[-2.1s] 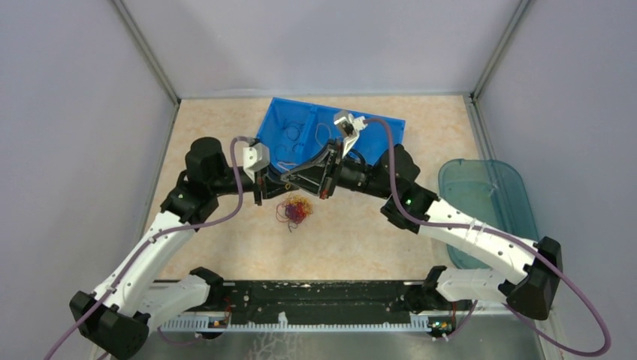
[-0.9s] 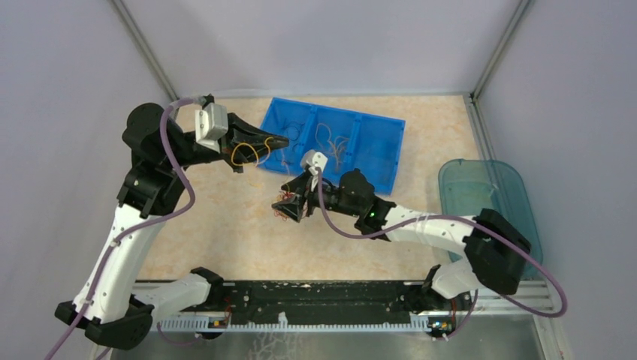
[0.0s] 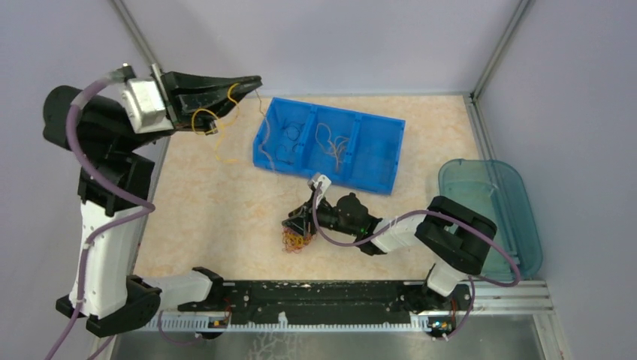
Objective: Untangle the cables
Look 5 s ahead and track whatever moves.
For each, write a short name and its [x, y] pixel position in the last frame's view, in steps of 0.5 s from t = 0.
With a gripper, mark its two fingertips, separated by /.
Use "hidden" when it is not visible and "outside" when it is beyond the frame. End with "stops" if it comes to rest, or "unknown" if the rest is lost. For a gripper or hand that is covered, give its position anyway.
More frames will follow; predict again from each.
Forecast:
yellow cable: [231, 126] [219, 121] [231, 120] [273, 118] [300, 107] [317, 105] [317, 128] [318, 140] stops
robot's left gripper: [259, 78]/[259, 78] [202, 36]/[202, 36] [257, 70]/[257, 70] [300, 83]/[300, 83] [321, 67]/[321, 67] [344, 63]/[344, 63] [336, 78]/[336, 78] [333, 124]/[333, 124] [320, 120]/[322, 127] [317, 108]/[326, 133] [290, 83]/[306, 109]
robot's right gripper: [282, 221]/[288, 214] [282, 225]/[290, 215] [285, 200]/[299, 185] [316, 169]/[335, 161] [343, 158]/[365, 154] [351, 153]/[373, 150] [356, 150]/[379, 149] [361, 151]/[384, 151] [362, 152]/[383, 152] [363, 151]/[385, 152] [343, 133]/[361, 134]

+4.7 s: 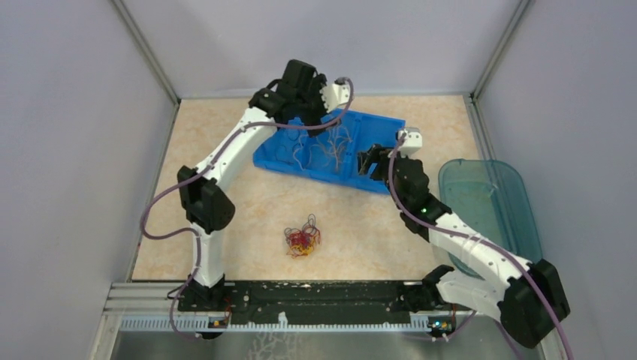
robot's left gripper: [315, 100]/[326, 127] [264, 95]/[284, 117] [255, 104]/[277, 125] stops
robot's right gripper: [359, 151]/[380, 152] [332, 122]/[340, 122] [325, 131]/[326, 131] [315, 133]/[321, 132] [335, 103]/[352, 103] [353, 123]/[365, 124] [353, 122]/[362, 122] [353, 118]/[362, 118] [353, 109]/[358, 109] [345, 112]/[348, 112] [334, 124]/[337, 124]

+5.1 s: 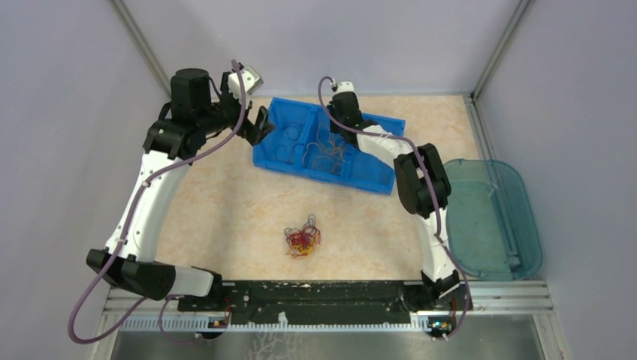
yellow cable: [303, 245] [303, 245] [303, 245] [299, 241] [292, 235] [291, 233] [289, 228] [289, 228] [288, 222] [284, 200] [274, 152]
red cable: [303, 240] [303, 240] [302, 240] [298, 236] [294, 230] [293, 226] [291, 221] [291, 221] [292, 220] [295, 222] [285, 213]
orange-red cable: [304, 241] [304, 241] [303, 241] [301, 239] [298, 233] [297, 230] [295, 225] [295, 225] [296, 224] [298, 226] [288, 220]
dark purple cable: [302, 234] [302, 234] [301, 234] [299, 232] [296, 228] [295, 225] [293, 220] [293, 220] [295, 220] [300, 224] [292, 220]
robot's left gripper: [252, 104]/[274, 126] [251, 116]/[272, 139] [258, 152]/[272, 178] [260, 182]/[268, 211] [265, 206]/[269, 229] [275, 216]/[275, 236] [277, 226]/[276, 236] [277, 221]/[277, 222] [276, 210]/[276, 210] [264, 176]/[264, 176] [253, 130]/[253, 130]
robot's right gripper: [332, 124]/[335, 123] [315, 145]/[329, 139] [302, 225]/[309, 213] [297, 240]/[302, 233] [295, 223]/[296, 223] [292, 218]/[292, 218] [290, 215]/[290, 214] [291, 216]/[291, 215] [293, 213]/[293, 212] [303, 214]/[304, 213] [297, 207]/[315, 192]

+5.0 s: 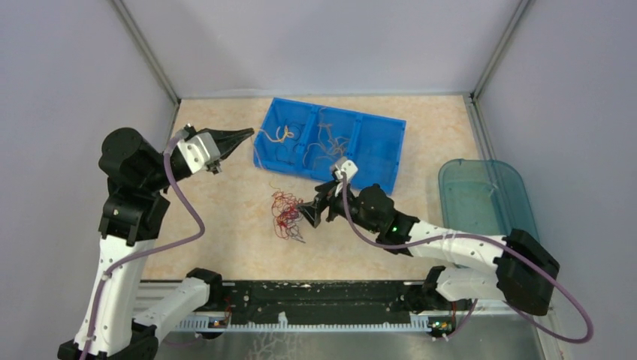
yellow cable: [273, 148] [276, 145] [272, 134] [272, 124] [264, 105] [285, 109] [319, 123] [330, 131] [331, 138] [330, 144] [330, 144]
red cable: [285, 212] [265, 205] [272, 214] [279, 225] [281, 232] stops
orange-red cable: [288, 220] [270, 208] [276, 217] [283, 228] [294, 238] stops
dark purple cable: [292, 220] [273, 210] [279, 219] [286, 228] [291, 232] stops
robot's left gripper: [254, 130]/[254, 130] [256, 128]/[256, 128] [254, 120]/[254, 120] [241, 89]/[241, 89] [218, 47]/[218, 47] [249, 73]/[249, 73] [295, 88]/[295, 88] [321, 101]/[321, 101] [319, 95]/[330, 118] [282, 102]/[296, 128] [258, 196]/[257, 222]
robot's right gripper: [296, 205]/[314, 188] [272, 203]/[287, 176] [252, 190]/[260, 173] [269, 206]/[275, 198] [272, 215]/[280, 205] [291, 183]/[312, 168] [346, 168]/[374, 166] [374, 161]/[402, 165] [372, 164]/[400, 168] [331, 180]/[353, 171] [302, 211]/[318, 195]

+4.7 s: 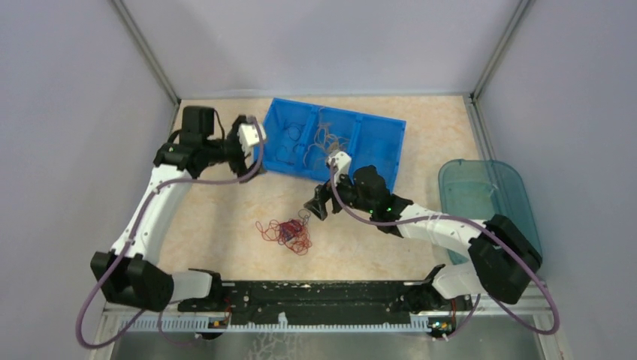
red cable: [282, 231] [282, 231] [283, 231] [284, 231] [286, 224] [289, 210] [292, 192] [295, 178] [288, 146] [276, 116] [260, 99]
robot's left gripper: [258, 142]/[268, 170] [260, 216]/[254, 236] [262, 223]/[258, 229] [261, 227]/[261, 227] [266, 203]/[266, 203] [274, 198]/[274, 198] [281, 195]/[281, 195] [280, 171]/[280, 171] [269, 134]/[269, 134] [250, 89]/[250, 89] [238, 56]/[238, 56]
robot's right gripper: [305, 204]/[322, 188] [302, 207]/[318, 193] [305, 197]/[321, 186] [308, 192]/[323, 181] [298, 196]/[311, 179] [272, 208]/[281, 183] [270, 182]/[285, 163] [280, 195]/[292, 184] [286, 201]/[294, 194] [280, 205]/[292, 194] [272, 202]/[282, 191]

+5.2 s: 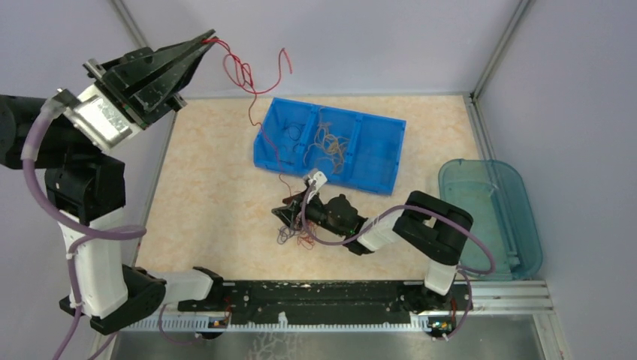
red cable: [253, 91] [199, 76] [164, 78] [183, 97] [261, 103] [279, 121] [282, 128] [309, 129] [393, 116] [398, 120] [393, 125]
robot's left gripper: [213, 32]/[213, 32] outside outside outside [235, 55]/[235, 55] [239, 66]/[239, 66] [240, 68]/[240, 68] [261, 91]/[277, 129] [279, 150]/[283, 189] [276, 161]/[279, 200] [274, 161]/[278, 200]
robot's right gripper: [272, 209]/[282, 200] [282, 221]/[290, 214] [290, 222]/[299, 216] [275, 198]/[292, 180] [277, 168]/[289, 147] [287, 153]/[301, 138] [294, 141]/[300, 136] [329, 112]/[329, 112] [400, 83]/[400, 83] [401, 87]/[402, 87] [400, 89]/[401, 89]

